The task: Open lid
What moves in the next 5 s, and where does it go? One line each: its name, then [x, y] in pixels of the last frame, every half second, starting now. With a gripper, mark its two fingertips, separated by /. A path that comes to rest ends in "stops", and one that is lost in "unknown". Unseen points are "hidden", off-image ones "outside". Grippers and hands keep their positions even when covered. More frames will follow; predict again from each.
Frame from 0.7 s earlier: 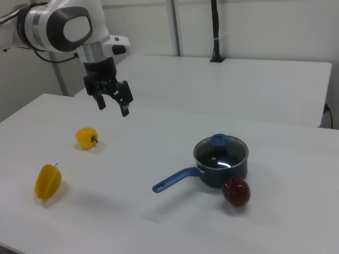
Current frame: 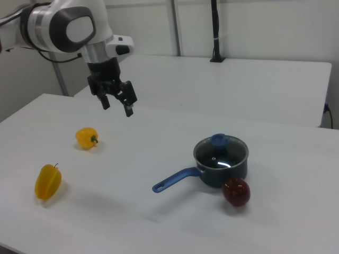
glass lid with blue knob: [221, 151] [221, 151] [221, 151] [221, 151] [213, 143] [205, 136] [194, 129] [150, 136] [140, 144] [132, 151] [133, 152]
gripper: [129, 115]/[108, 108] [184, 121]/[164, 112] [217, 133]/[198, 122] [229, 145]/[210, 134] [227, 146]/[213, 139] [228, 138]/[214, 131] [200, 123]/[188, 116] [153, 132]/[144, 125] [135, 144]/[126, 139] [136, 146]/[127, 141] [137, 147]/[124, 140]

